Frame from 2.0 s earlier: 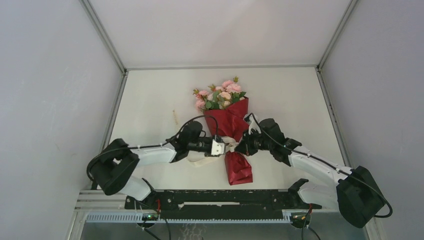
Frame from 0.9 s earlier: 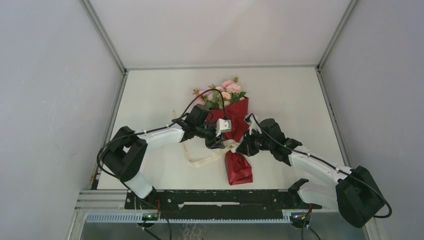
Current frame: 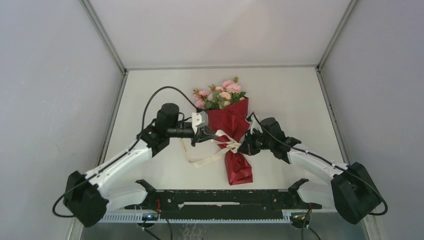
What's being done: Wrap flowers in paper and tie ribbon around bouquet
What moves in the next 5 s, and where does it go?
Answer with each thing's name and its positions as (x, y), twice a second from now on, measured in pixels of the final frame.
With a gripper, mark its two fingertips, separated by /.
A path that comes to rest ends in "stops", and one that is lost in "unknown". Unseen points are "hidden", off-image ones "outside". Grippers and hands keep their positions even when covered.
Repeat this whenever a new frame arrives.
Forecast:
cream ribbon: (208, 151) (204, 152) (206, 156) (205, 157) (204, 158) (205, 157) (206, 155) (207, 155) (217, 159) (216, 156) (213, 152)
robot's left gripper: (218, 137)/(218, 137) (208, 151)/(208, 151) (200, 176)/(192, 181) (211, 152)/(213, 160) (214, 152)/(220, 156) (216, 151)/(219, 152) (216, 149)/(216, 149) (216, 152)/(216, 152) (230, 176)/(230, 176) (236, 163)/(236, 163) (247, 151)/(245, 160)
robot's right gripper: (238, 150)/(238, 150) (238, 152)/(238, 152) (233, 150)/(233, 150) (233, 152)/(233, 152) (232, 153)/(232, 153) (231, 154)/(231, 154) (232, 153)/(232, 153) (231, 152)/(231, 152) (227, 147)/(227, 147) stops

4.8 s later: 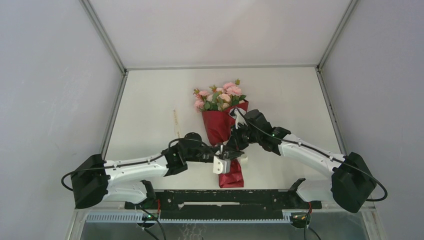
cream ribbon: (213, 151) (212, 153) (204, 155) (198, 157) stops
robot's left gripper: (244, 154)/(244, 154) (236, 144)/(234, 161) (208, 145)/(209, 146) (212, 144)/(214, 149) (211, 141)/(211, 156) (218, 146)/(218, 146) stops
robot's right gripper: (226, 147)/(226, 147) (226, 147)/(226, 147) (217, 147)/(217, 147) (217, 147)/(217, 147) (215, 151)/(215, 151) (218, 149)/(218, 149) (225, 151)/(228, 148) (218, 148)/(221, 147) (218, 151)/(218, 151) (222, 154)/(222, 154) (219, 156)/(220, 155)

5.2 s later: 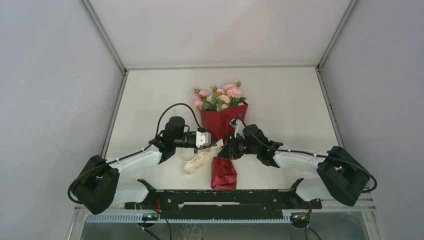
cream ribbon: (199, 156) (199, 156) (199, 156) (199, 156) (199, 156) (199, 156) (201, 156) (214, 152) (218, 151) (216, 153) (220, 155)
robot's right gripper: (218, 156)/(219, 155) (218, 153)/(219, 153) (217, 153)/(221, 152) (218, 153)/(222, 152) (220, 153)/(222, 152) (218, 153)/(219, 153) (219, 153)/(219, 153) (266, 139)/(266, 139) (295, 128)/(295, 128) (274, 143)/(274, 143) (246, 183)/(258, 184)

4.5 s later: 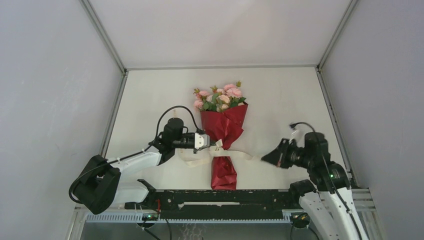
cream ribbon: (216, 153) (220, 155) (225, 157) (227, 158) stops
robot's left gripper: (218, 144)/(218, 144) (218, 144)/(218, 144) (216, 151)/(216, 151) (214, 155)/(214, 155) (210, 160)/(210, 160) (209, 161)/(209, 161) (206, 160)/(204, 162) (202, 156)/(200, 161) (220, 152)/(220, 156) (221, 151)/(221, 155) (221, 145)/(221, 145)
robot's right gripper: (262, 158)/(262, 158) (241, 168)/(251, 167) (221, 145)/(226, 144) (216, 145)/(221, 144) (218, 144)/(222, 142) (213, 148)/(219, 144) (219, 148)/(219, 148) (219, 146)/(219, 146) (221, 146)/(221, 146) stops

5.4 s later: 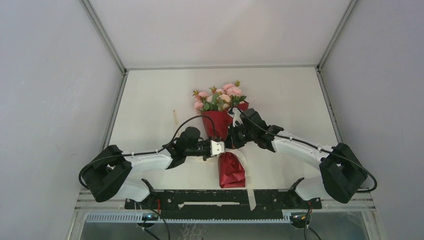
robot's right gripper: (223, 146)/(223, 146) (224, 138)/(224, 138) (223, 142)/(223, 142) (224, 147)/(224, 147) (226, 152)/(226, 152) (225, 154)/(225, 154) (223, 155)/(223, 155) (221, 155)/(223, 155) (222, 156)/(222, 156) (224, 153)/(224, 153) (226, 152)/(226, 152)

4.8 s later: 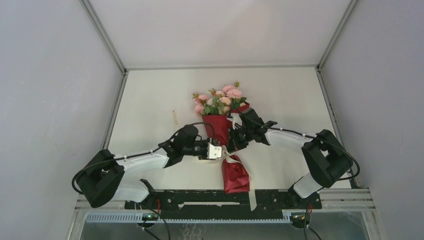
robot's left gripper: (220, 147)/(220, 154) (225, 148)/(225, 151) (225, 152)/(225, 152) (225, 148)/(224, 154) (227, 147)/(226, 152) (226, 151)/(226, 151) (222, 144)/(219, 158) (213, 146)/(214, 160) (213, 149)/(213, 149) (198, 148)/(198, 148) (194, 145)/(194, 145)
robot's right gripper: (226, 152)/(226, 152) (226, 151)/(226, 151) (230, 149)/(230, 149) (231, 151)/(231, 151) (228, 153)/(228, 153) (233, 151)/(233, 151) (234, 150)/(234, 150) (233, 150)/(233, 150) (239, 150)/(239, 150) (257, 158)/(257, 158) (259, 156)/(259, 156)

